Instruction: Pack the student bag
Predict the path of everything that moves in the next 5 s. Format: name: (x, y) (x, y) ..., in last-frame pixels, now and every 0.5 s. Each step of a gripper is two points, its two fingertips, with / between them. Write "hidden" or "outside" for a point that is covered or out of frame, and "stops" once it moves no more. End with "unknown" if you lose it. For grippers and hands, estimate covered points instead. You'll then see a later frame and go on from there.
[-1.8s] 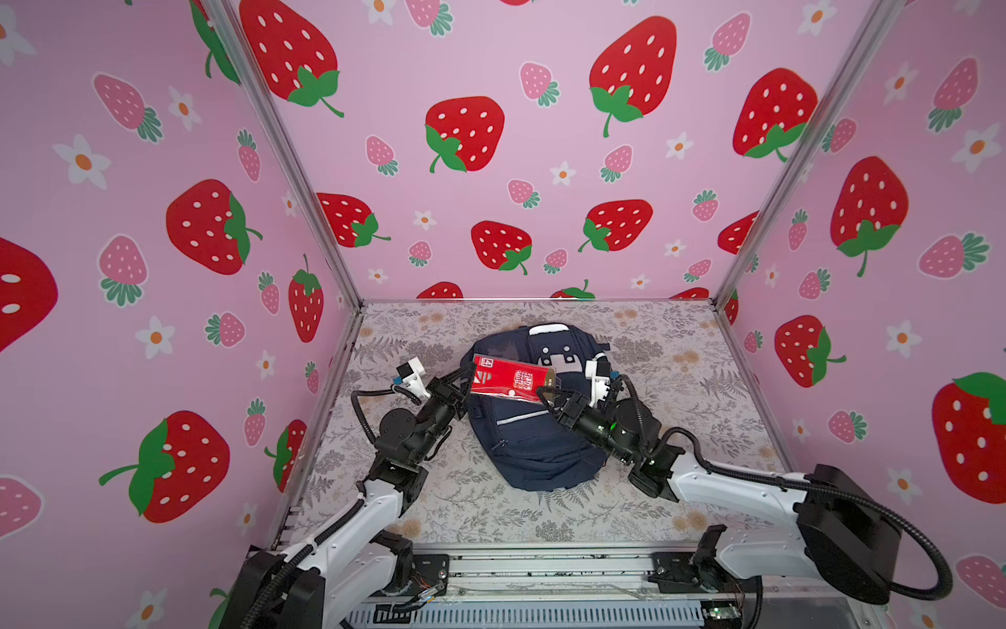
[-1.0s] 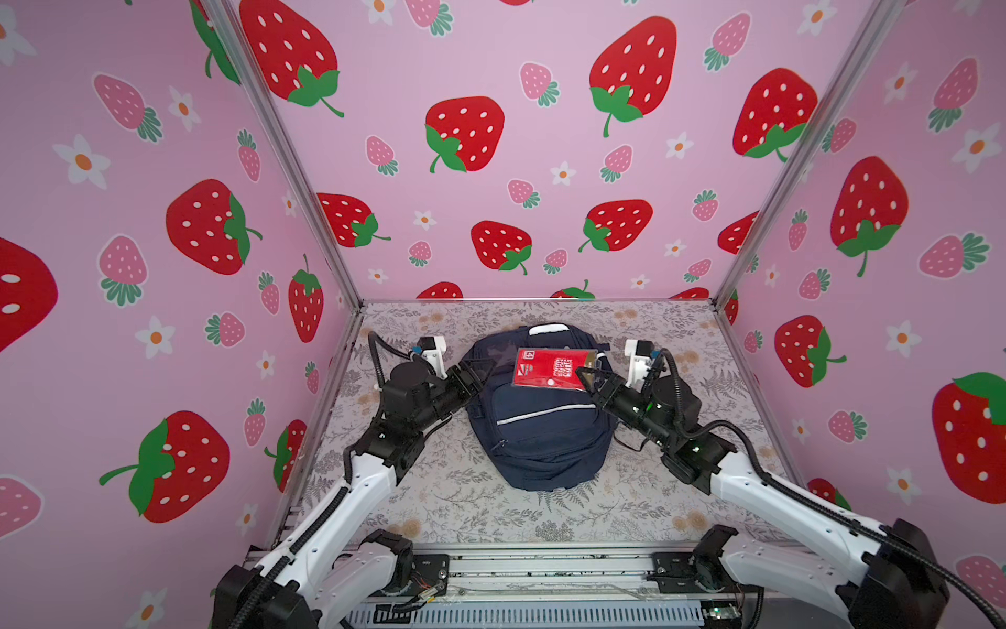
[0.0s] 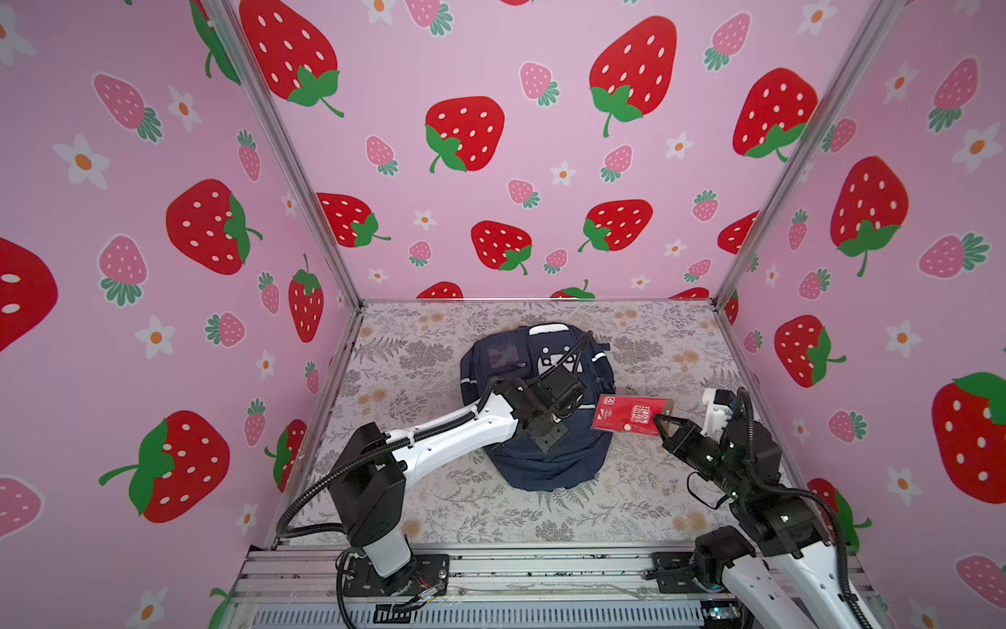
red flat packet: (632, 415) (629, 417) (599, 424) (586, 432) (572, 432) (554, 425) (541, 417) (556, 418) (554, 417) (551, 416) (544, 412)
robot's left gripper: (538, 416)/(555, 436) (544, 409)/(545, 410) (539, 400)/(540, 401) (533, 393)/(535, 394) (536, 393)/(538, 394) (536, 395)/(537, 396) stops
robot's right gripper: (654, 417)/(654, 417) (652, 419)/(652, 419) (616, 429)/(616, 429) (621, 424)/(621, 424) (596, 435)/(596, 435) (570, 416)/(570, 416) (556, 396)/(562, 400) (578, 404)/(579, 405) (558, 393)/(558, 393) stops

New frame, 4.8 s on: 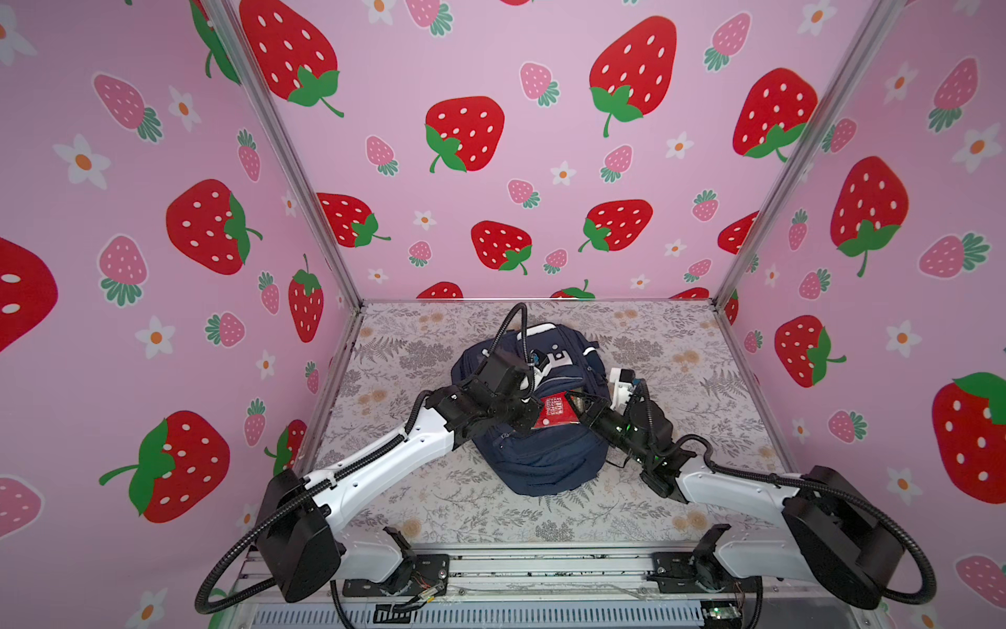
red flat packet: (547, 412) (540, 412) (533, 412) (527, 412) (525, 410) hidden hidden hidden hidden hidden hidden
navy blue backpack: (531, 407) (520, 409) (508, 411) (497, 414) (498, 415) (502, 417) (503, 418) (503, 418) (503, 416) stops
robot's left gripper: (536, 402)/(538, 403) (533, 402)/(535, 403) (527, 404)/(528, 404) (532, 406)/(533, 407) (534, 408)/(535, 409) (529, 417)/(530, 418) (518, 423)/(536, 429) (475, 466)/(494, 453) (499, 448)/(504, 442) (506, 437)/(507, 435) (506, 437)/(507, 436)
robot's right gripper: (568, 394)/(568, 394) (560, 386)/(560, 386) (522, 382)/(538, 390) (540, 407)/(546, 408) (530, 410)/(535, 410) (542, 397)/(558, 400) (572, 402)/(595, 404) (564, 404)/(584, 403) (531, 461)/(555, 454) (531, 456)/(549, 453) (532, 457)/(540, 455)

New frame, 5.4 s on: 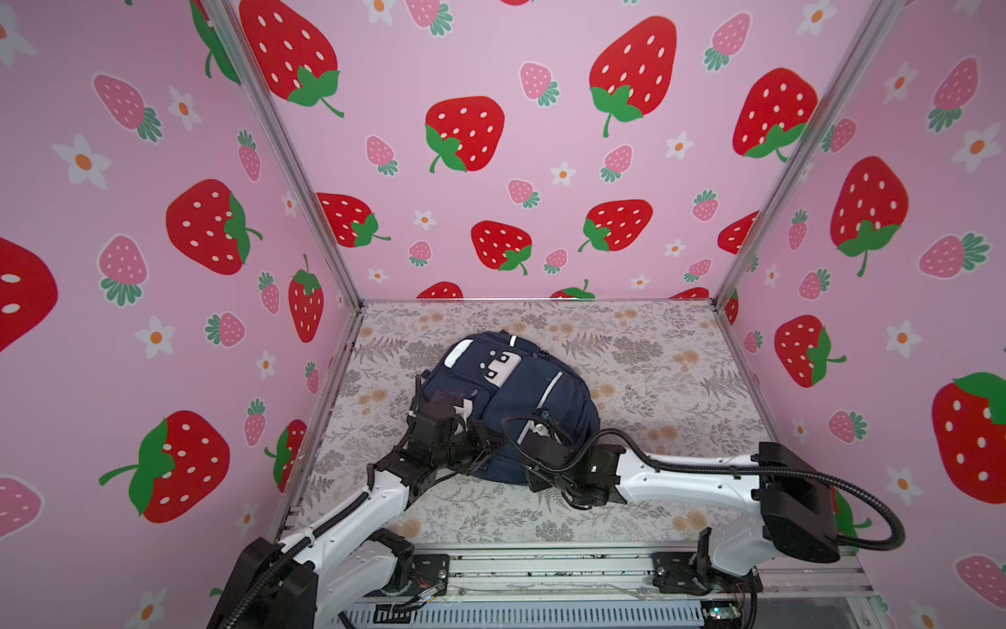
navy blue backpack: (506, 410) (509, 410) (516, 411) (525, 413) (533, 416) stops
robot's left gripper: (505, 438)/(506, 437) (503, 434)/(505, 433) (494, 423)/(496, 421) (452, 400)/(464, 385) (495, 448)/(511, 430) (508, 446)/(516, 435) (504, 434)/(504, 433) (505, 431)/(506, 430) (496, 426)/(496, 426) (496, 444)/(511, 434) (526, 451)/(545, 438)
robot's right gripper: (534, 460)/(535, 460) (563, 434)/(564, 434) (576, 429)/(577, 429) (543, 451)/(544, 451) (538, 452)/(539, 452) (537, 453)/(538, 453) (561, 451)/(562, 450) (599, 424)/(600, 424) (591, 415)/(592, 415) (604, 420)/(604, 420) (600, 424)/(600, 424)

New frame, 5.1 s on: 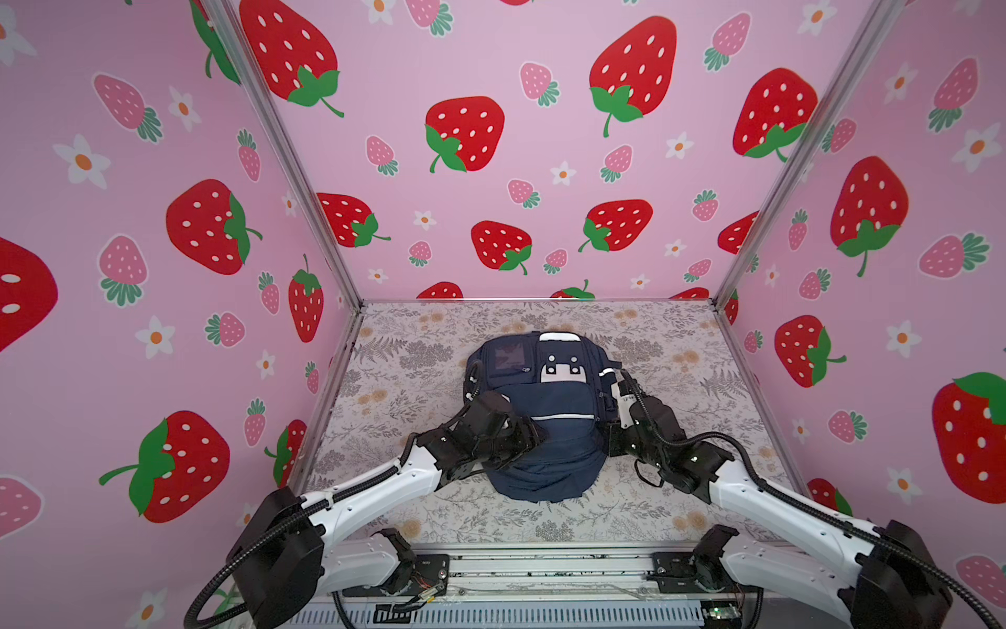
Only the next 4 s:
robot's left gripper: (529, 448)/(548, 433) (528, 432)/(533, 428) (523, 428)/(524, 427) (528, 443)/(529, 443) (542, 442)/(567, 430) (401, 378)/(443, 367) (377, 413)/(413, 400) (399, 395)/(434, 390) (400, 392)/(436, 388)
robot's right gripper: (597, 426)/(598, 426) (588, 430)/(589, 430) (592, 423)/(593, 423) (598, 413)/(610, 412) (635, 385)/(667, 391) (685, 405)/(729, 422) (711, 405)/(751, 428) (673, 380)/(712, 388) (668, 381)/(707, 387)

